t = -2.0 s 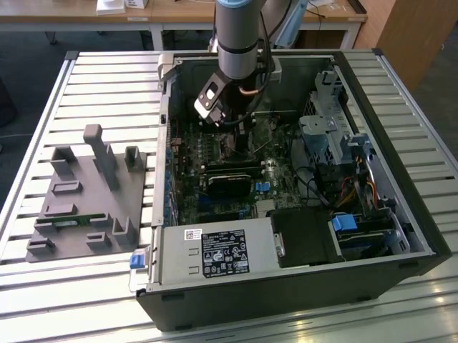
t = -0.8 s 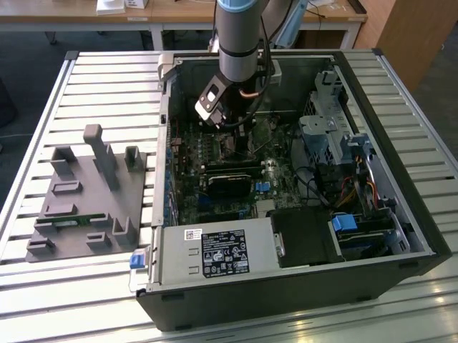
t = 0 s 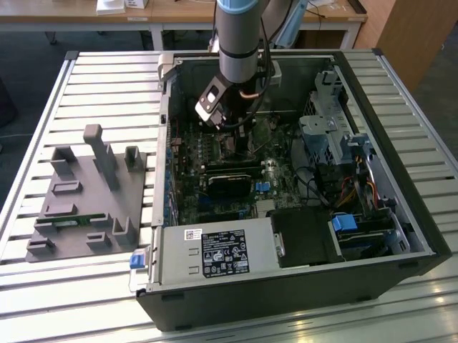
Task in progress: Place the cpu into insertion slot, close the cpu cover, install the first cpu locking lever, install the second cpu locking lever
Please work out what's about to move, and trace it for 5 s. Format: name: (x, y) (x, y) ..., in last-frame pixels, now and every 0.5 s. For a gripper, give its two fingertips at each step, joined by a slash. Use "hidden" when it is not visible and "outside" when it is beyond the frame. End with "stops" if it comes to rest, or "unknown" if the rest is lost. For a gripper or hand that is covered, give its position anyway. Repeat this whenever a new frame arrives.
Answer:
gripper: (244, 179)/(242, 164) (244, 179)/(242, 164) (244, 179)/(242, 164) (244, 180)/(242, 163) (244, 179)/(241, 162) (244, 179)/(241, 162) (244, 177)/(242, 160) (245, 177)/(242, 160) (246, 174)/(244, 162) (245, 170)/(244, 165) (245, 167)/(245, 167)

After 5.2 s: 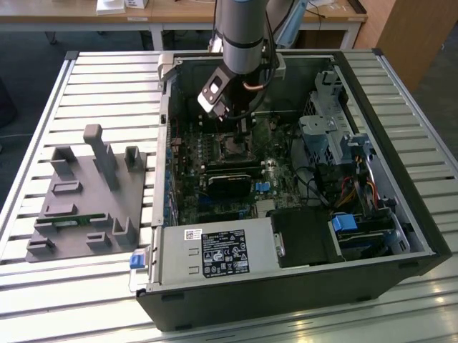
gripper: (245, 166)/(245, 166) (245, 166)/(245, 166) (245, 165)/(245, 165) (245, 164)/(245, 164) (245, 161)/(245, 161) (246, 158)/(246, 157) (246, 157)/(246, 157) (246, 160)/(246, 160) (249, 161)/(249, 161) (252, 159)/(252, 158) (254, 156)/(254, 156)

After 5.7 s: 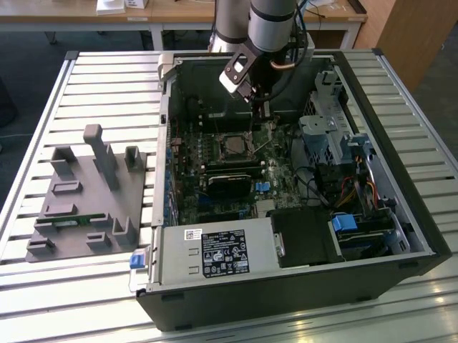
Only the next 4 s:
gripper: (265, 156)/(265, 155) (270, 155)/(270, 155) (276, 154)/(276, 154) (281, 153)/(281, 152) (286, 153)/(285, 152) (289, 153)/(289, 152) (292, 153)/(292, 152) stops

